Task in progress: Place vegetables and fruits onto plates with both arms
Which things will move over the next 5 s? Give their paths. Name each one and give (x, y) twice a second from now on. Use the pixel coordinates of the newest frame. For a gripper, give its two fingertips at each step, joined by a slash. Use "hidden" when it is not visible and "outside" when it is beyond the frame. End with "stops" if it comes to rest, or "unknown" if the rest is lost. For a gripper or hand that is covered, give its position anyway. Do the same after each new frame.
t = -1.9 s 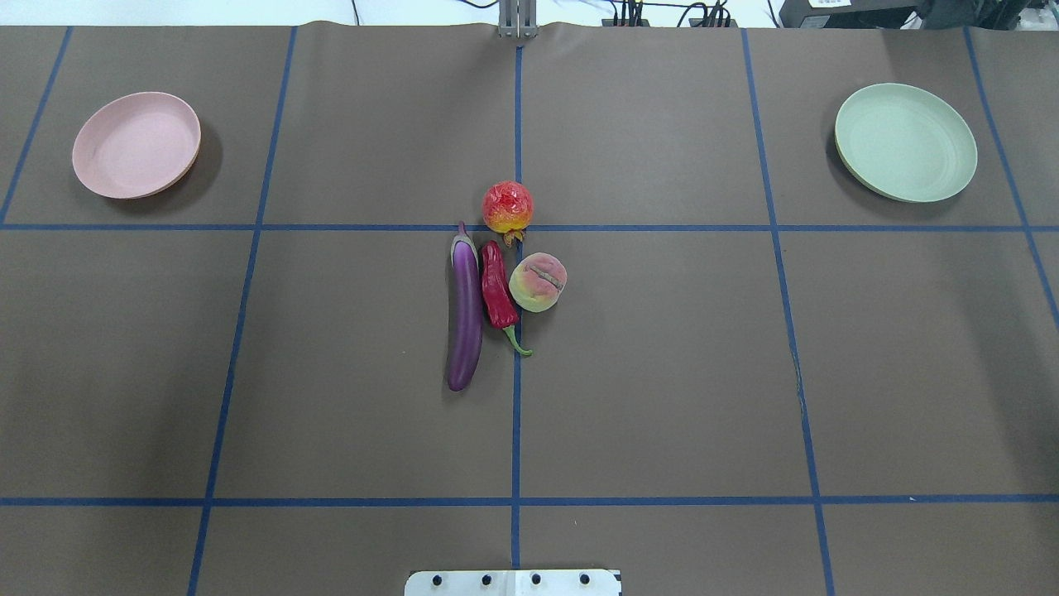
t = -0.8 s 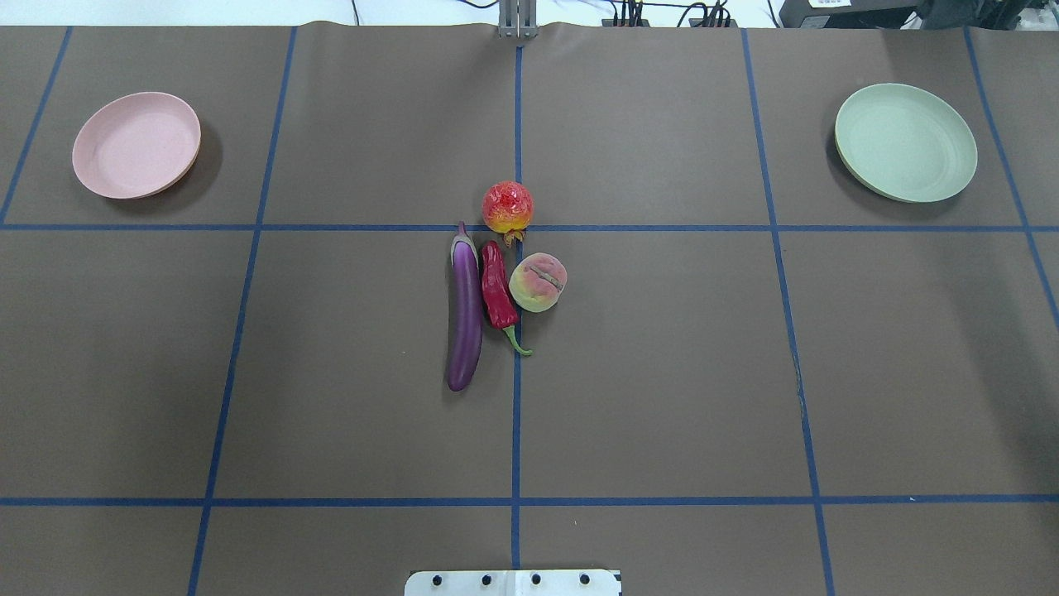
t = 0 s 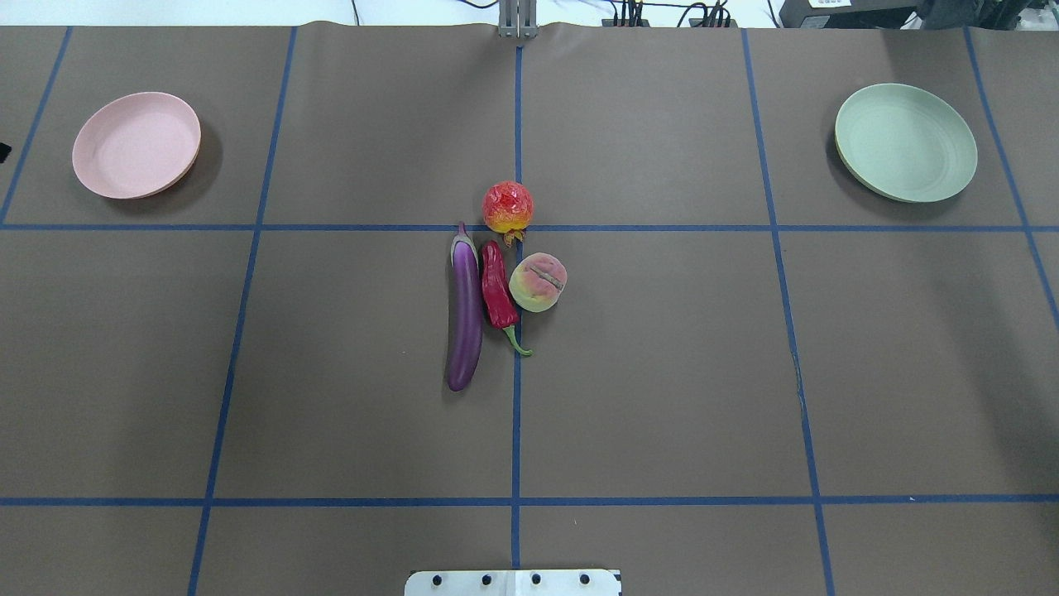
purple eggplant: (465, 310) (465, 310) (465, 310) (465, 310) (465, 310) (462, 310) (447, 290) (431, 269) (348, 229) (257, 185) (170, 147)
robot's left gripper: outside/(8, 157) (143, 155)/(197, 171) (301, 207)/(364, 210) (403, 279)/(466, 281) (437, 305)/(493, 310) (441, 311)/(488, 315) (456, 309)/(480, 311) (427, 278)/(453, 280) (360, 224)/(387, 227) (260, 189)/(285, 194) (165, 152)/(191, 158)
robot's right gripper: outside outside (1049, 193)/outside (1018, 185)/outside (963, 168)/(1015, 160) (923, 154)/(975, 153) (883, 138)/(937, 143) (818, 149)/(874, 159) (681, 162)/(743, 177) (583, 156)/(645, 172) (530, 150)/(589, 164)

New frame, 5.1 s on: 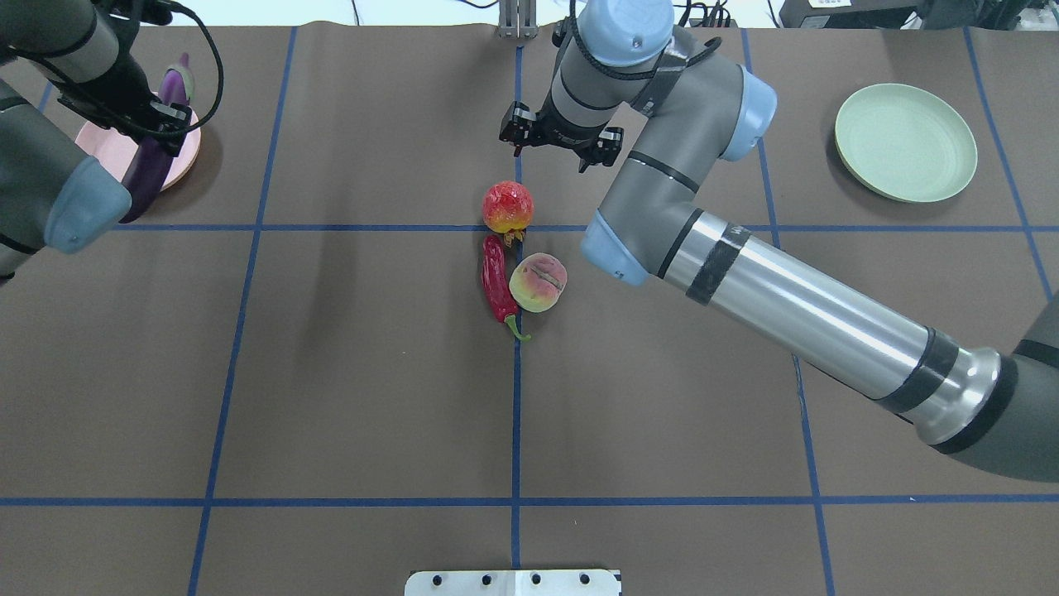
purple eggplant: (156, 141) (128, 131) (124, 129) (123, 128) (115, 129) (110, 127) (112, 125) (132, 129) stops
red pomegranate: (508, 209) (508, 209) (508, 209) (508, 209) (502, 190) (499, 156) (502, 124) (513, 97) (570, 75) (665, 57) (760, 39)
robot's left gripper: (153, 146)/(180, 153) (120, 134)/(147, 139) (115, 132)/(142, 138) (114, 132)/(141, 138) (110, 133)/(137, 138) (103, 134)/(127, 141) (95, 122)/(119, 130) (103, 124)/(141, 137) (90, 103)/(151, 124) (98, 72)/(161, 88) (142, 58)/(208, 66)
robot's right gripper: (521, 152)/(580, 166) (491, 174)/(549, 186) (484, 196)/(541, 203) (479, 202)/(535, 208) (480, 195)/(526, 201) (474, 143)/(522, 153) (478, 112)/(527, 123) (489, 86)/(539, 98) (514, 53)/(564, 65) (607, 30)/(657, 32) (738, 35)/(787, 23)

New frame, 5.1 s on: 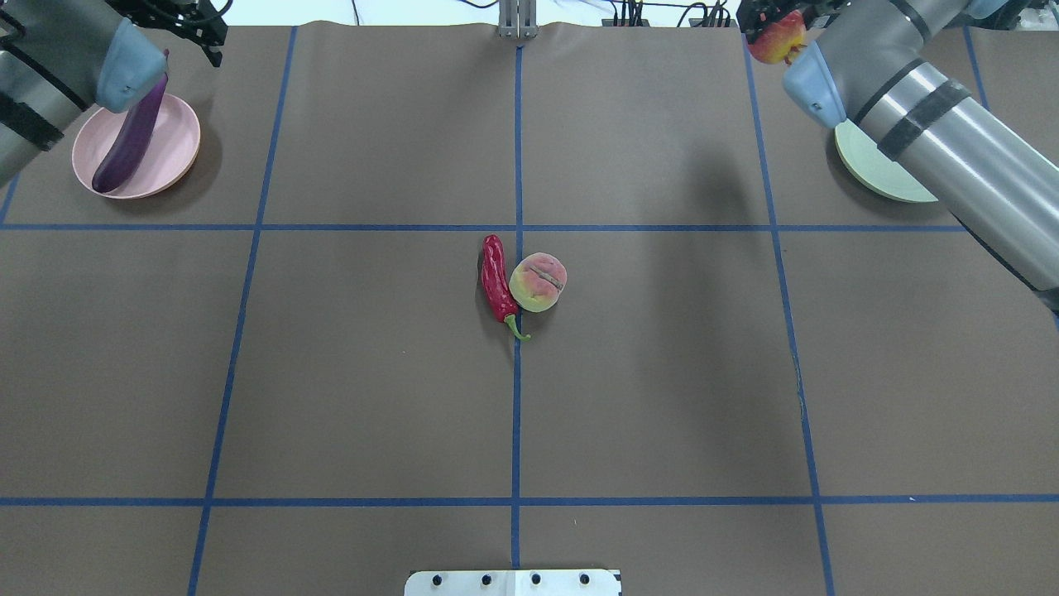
red pomegranate: (776, 36) (830, 61) (874, 90) (896, 123) (894, 132) (891, 140) stops
robot's left gripper: (157, 60)/(223, 67) (318, 129)/(384, 123) (392, 193)/(456, 186) (414, 223)/(475, 217) (441, 251)/(497, 243) (466, 265)/(500, 258) (475, 271)/(512, 262) (475, 273)/(512, 265) (475, 274)/(516, 266) (482, 278)/(519, 271) (495, 279)/(512, 276)
robot's right gripper: (751, 40)/(800, 28) (802, 63)/(847, 49) (853, 95)/(896, 76) (878, 134)/(920, 115) (868, 143)/(919, 125) (870, 124)/(920, 113) (873, 95)/(925, 89) stops

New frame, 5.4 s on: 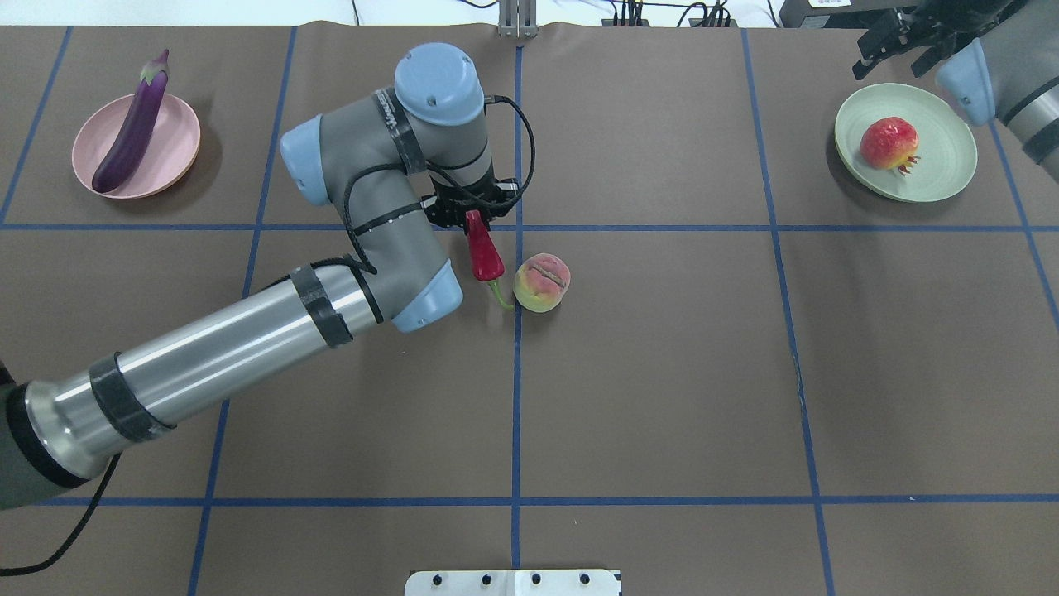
red chili pepper: (483, 248) (355, 146) (198, 81) hidden hidden hidden (159, 134) stops
robot's left gripper: (469, 232)/(486, 229) (364, 128)/(382, 127) (210, 46)/(229, 51) (169, 56)/(187, 63) (177, 104)/(193, 112) (161, 112)/(179, 123) (121, 71)/(178, 103) (97, 38)/(161, 66) stops
robot's right gripper: (855, 77)/(909, 74) (773, 81)/(831, 89) (640, 113)/(700, 129) (557, 152)/(618, 172) (539, 164)/(599, 187) (535, 164)/(595, 187) (529, 172)/(590, 195) (513, 230)/(574, 246) (514, 263)/(575, 273) (517, 280)/(577, 287) (520, 281)/(579, 287)

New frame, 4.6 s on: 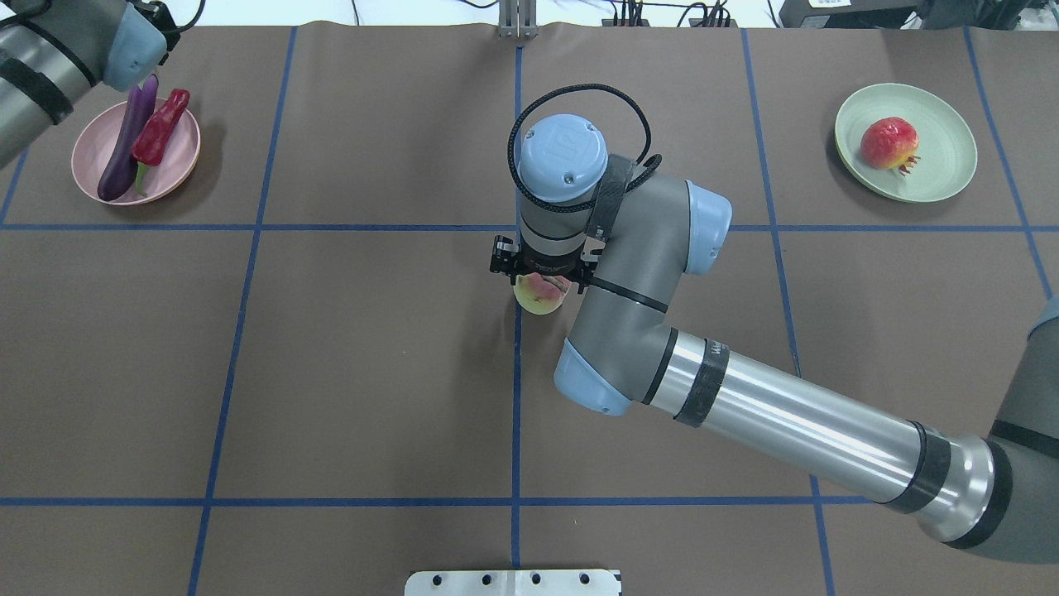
pink-green peach: (541, 285) (548, 285) (548, 285) (545, 267) (586, 194) (712, 133) (860, 78) (947, 73) (954, 91) (951, 112) (949, 132)
robot's left gripper: (97, 36)/(161, 63) (97, 37)/(161, 63) (97, 37)/(161, 63) (98, 36)/(162, 62) (108, 25)/(171, 49) (60, 60)/(121, 83) outside/(51, 93) outside/(33, 97) stops
robot's right gripper: (518, 280)/(578, 288) (519, 282)/(579, 288) (517, 284)/(575, 290) (519, 270)/(570, 277) (556, 192)/(610, 202) (680, 133)/(734, 135) (824, 86)/(877, 76) (923, 79)/(971, 64) (938, 108)/(984, 93) (931, 133)/(977, 118) (923, 124)/(974, 109)

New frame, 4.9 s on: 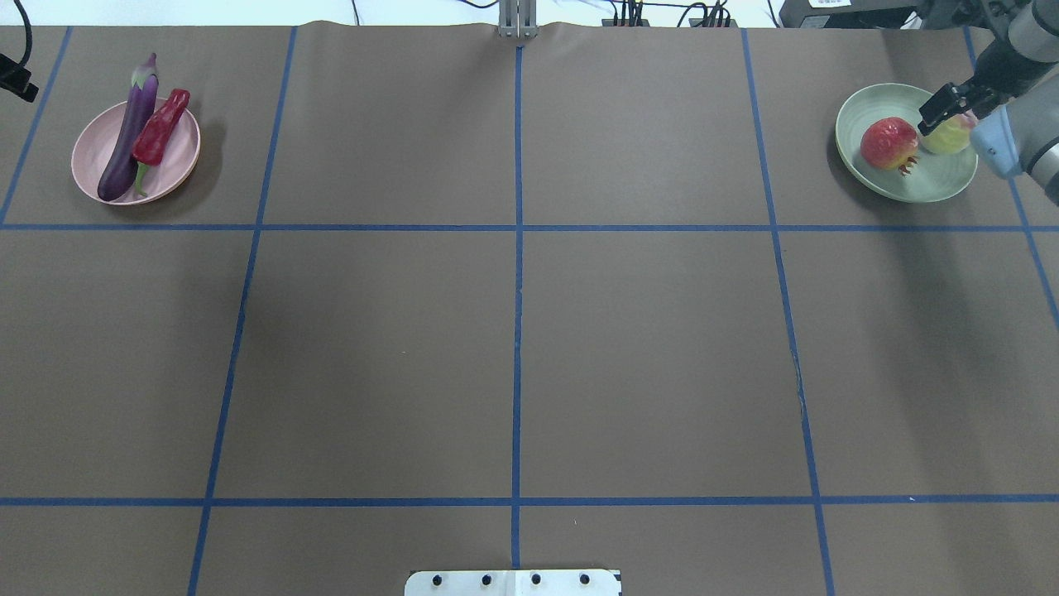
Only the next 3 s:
robot's left gripper: outside/(31, 97) outside outside outside outside outside outside
robot's right gripper: (924, 130)/(975, 114) (950, 87)/(1007, 78) (1031, 160)/outside outside outside stops

